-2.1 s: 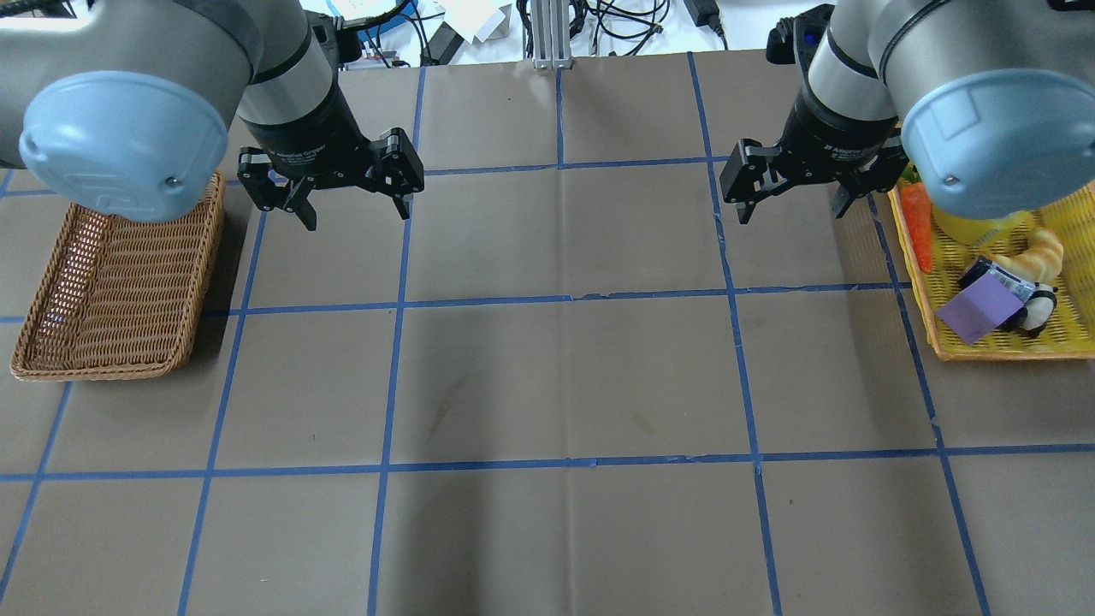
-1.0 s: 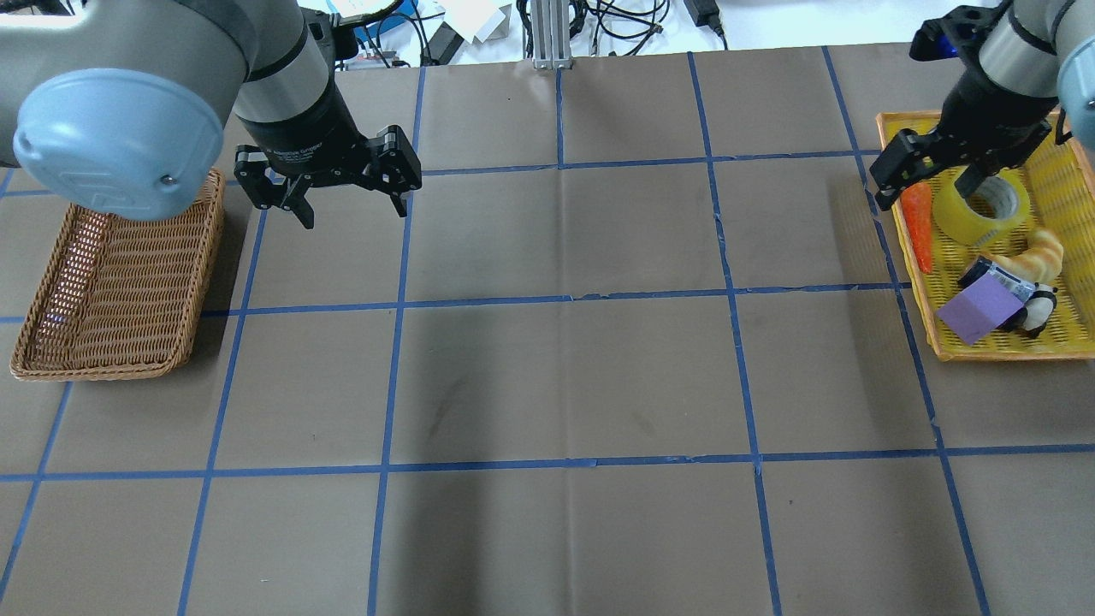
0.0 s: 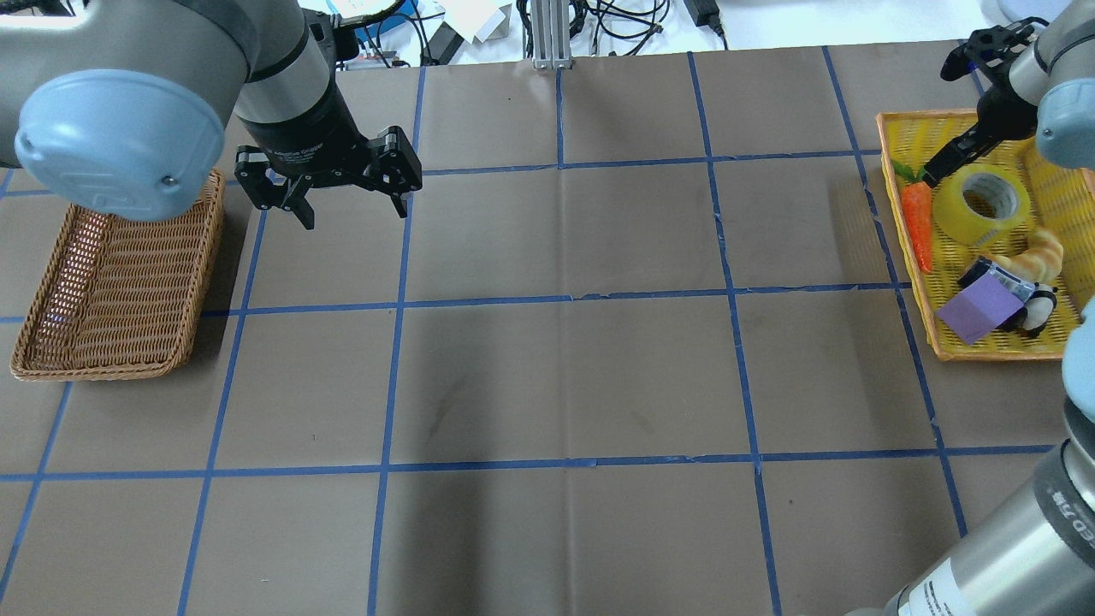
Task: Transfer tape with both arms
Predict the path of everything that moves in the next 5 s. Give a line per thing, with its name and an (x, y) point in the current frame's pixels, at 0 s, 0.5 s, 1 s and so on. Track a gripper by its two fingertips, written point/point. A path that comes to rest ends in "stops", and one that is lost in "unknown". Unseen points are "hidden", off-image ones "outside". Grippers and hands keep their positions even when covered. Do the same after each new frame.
yellow tape roll: (980, 204) (980, 204) (980, 204) (980, 204) (978, 201) (979, 192) (939, 195) (802, 230) (658, 300) (557, 358) (547, 346)
robot's left gripper: (316, 222)/(400, 211) (315, 222)/(400, 211) (315, 222)/(400, 211) (315, 222)/(400, 211) (315, 222)/(400, 211) (315, 222)/(400, 211) (315, 222)/(400, 211) (315, 222)/(400, 211) (316, 224)/(400, 214) (318, 233)/(401, 226) (344, 268)/(423, 258)
robot's right gripper: (932, 179)/(981, 150) (936, 199)/(981, 171) (936, 203)/(977, 179) (936, 204)/(978, 180) (939, 210)/(969, 193) (956, 202)/(967, 196) (929, 185)/(943, 181) (767, 224)/(781, 222) (592, 289)/(607, 290) (535, 319)/(569, 323) (627, 210)/(696, 218)

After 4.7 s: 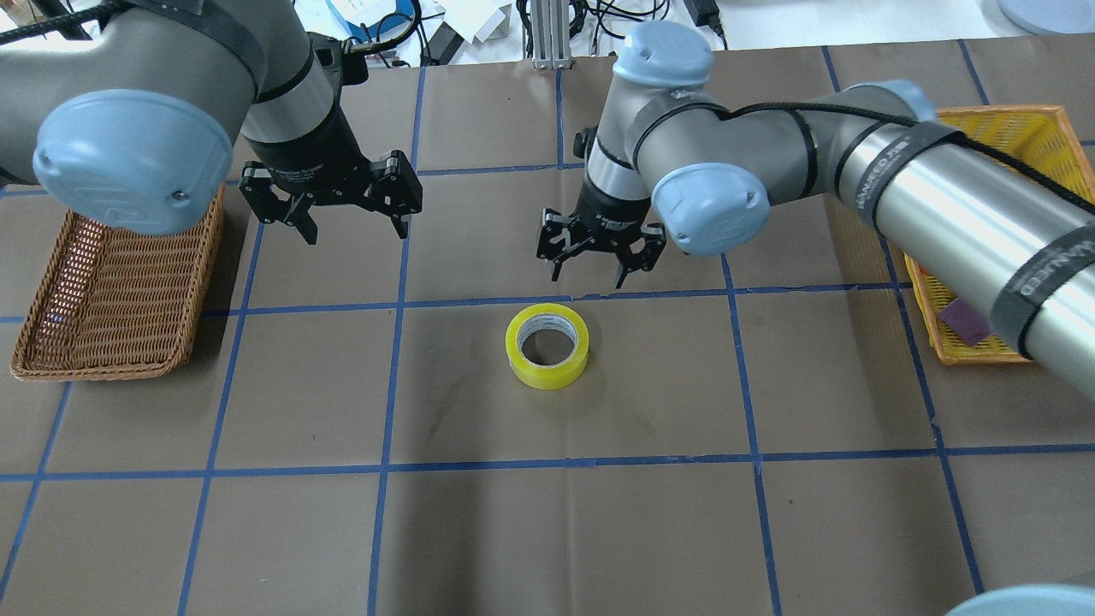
yellow tape roll: (547, 346) (547, 346) (547, 346) (547, 346) (544, 348) (520, 320) (396, 254) (223, 231) (104, 263) (116, 282) (116, 282)
robot's left gripper: (320, 239)/(403, 233) (375, 298)/(450, 283) (441, 348)/(509, 335) (474, 362)/(533, 351) (488, 361)/(530, 354) (492, 337)/(506, 335) (377, 248)/(391, 246) (164, 209)/(179, 211) (46, 257)/(65, 262) (32, 239)/(86, 252) (106, 198)/(180, 196)
robot's right gripper: (563, 274)/(618, 281) (690, 180)/(763, 188) (753, 175)/(835, 180) (769, 188)/(854, 190) (771, 179)/(857, 181) (771, 178)/(857, 181) (767, 182)/(854, 184) (706, 195)/(791, 198) (727, 194)/(811, 191) (742, 192)/(827, 189) (741, 192)/(825, 189)

